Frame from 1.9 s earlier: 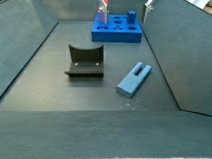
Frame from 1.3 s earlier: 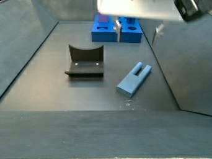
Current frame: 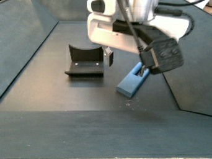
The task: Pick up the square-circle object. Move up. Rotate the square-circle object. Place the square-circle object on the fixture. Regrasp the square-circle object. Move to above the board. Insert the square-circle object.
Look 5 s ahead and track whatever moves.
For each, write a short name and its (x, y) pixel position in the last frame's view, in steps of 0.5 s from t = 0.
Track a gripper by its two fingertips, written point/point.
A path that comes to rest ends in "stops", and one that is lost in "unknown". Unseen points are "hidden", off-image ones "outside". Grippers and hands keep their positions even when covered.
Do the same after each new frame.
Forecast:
light blue square-circle two-pronged piece: (134, 80) (134, 80) (134, 80) (134, 80) (134, 80) (134, 80) (135, 80) (134, 79) (134, 75) (136, 64) (139, 51)
gripper: (112, 66)/(139, 74) (113, 72)/(139, 81) (115, 77)/(140, 86) (118, 80)/(142, 90) (118, 80)/(141, 90) (119, 81)/(142, 91) (125, 83)/(135, 88) (124, 82)/(134, 87) (124, 80)/(135, 85) (125, 71)/(136, 76) (128, 54)/(139, 59)

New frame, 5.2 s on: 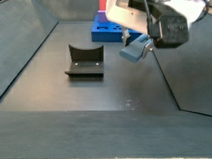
light blue square-circle two-pronged piece: (140, 45) (142, 48) (146, 51) (148, 53) (148, 56) (146, 58) (145, 59) (142, 59) (139, 63) (138, 71) (136, 77)
gripper: (129, 50)/(140, 55) (131, 50)/(139, 56) (132, 50)/(137, 57) (134, 50)/(135, 57) (136, 50)/(133, 57) (138, 51)/(131, 56) (140, 52)/(130, 55) (140, 53)/(129, 54) (141, 56)/(129, 56) (139, 65)/(128, 66) (138, 71)/(127, 71)

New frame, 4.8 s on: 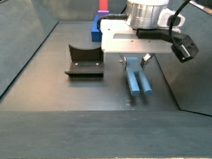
light blue square-circle two-pronged piece: (137, 76) (136, 79) (135, 83) stops
gripper: (138, 69)/(127, 69) (137, 73)/(126, 73) (141, 75)/(121, 76) (144, 68)/(119, 68) (147, 57)/(120, 57) (147, 53)/(122, 56) (143, 51)/(125, 60) (139, 49)/(129, 62) (135, 48)/(134, 63) (131, 48)/(139, 64) (127, 49)/(143, 63)

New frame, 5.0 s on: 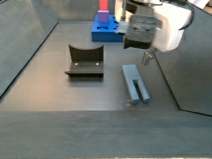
light blue square-circle two-pronged piece: (135, 84) (135, 84) (135, 84) (135, 84) (135, 84) (135, 84) (135, 84) (135, 80) (135, 75) (137, 65) (139, 54)
gripper: (127, 49)/(143, 63) (123, 50)/(147, 61) (122, 52)/(148, 59) (121, 54)/(148, 56) (121, 60)/(147, 61) (121, 68)/(145, 69) (120, 73)/(144, 74) (126, 76)/(136, 76) (127, 67)/(138, 68) (127, 59)/(139, 59) (129, 48)/(141, 49)

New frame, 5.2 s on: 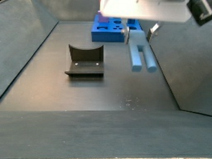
light blue square-circle two-pronged piece: (140, 49) (145, 35) (134, 26) (120, 20) (109, 18) (99, 17) (92, 18) (88, 19) (88, 30) (87, 40) (87, 51)
gripper: (130, 43)/(143, 44) (133, 28)/(147, 29) (122, 19)/(136, 20) (111, 16)/(124, 17) (101, 14)/(114, 15) (93, 12)/(105, 13) (85, 11)/(97, 12) (81, 10)/(93, 9) (82, 9)/(93, 8) (83, 27)/(94, 27) (76, 38)/(99, 39)

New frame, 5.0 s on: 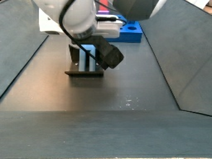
gripper: (76, 38)/(99, 39) (73, 22)/(98, 23) (74, 7)/(101, 7) (89, 8)/(116, 9) (105, 13)/(130, 15) (109, 31)/(130, 35) (110, 34)/(128, 39) (111, 36)/(126, 39) (113, 38)/(122, 37) (116, 40)/(120, 32) (119, 41)/(119, 31)

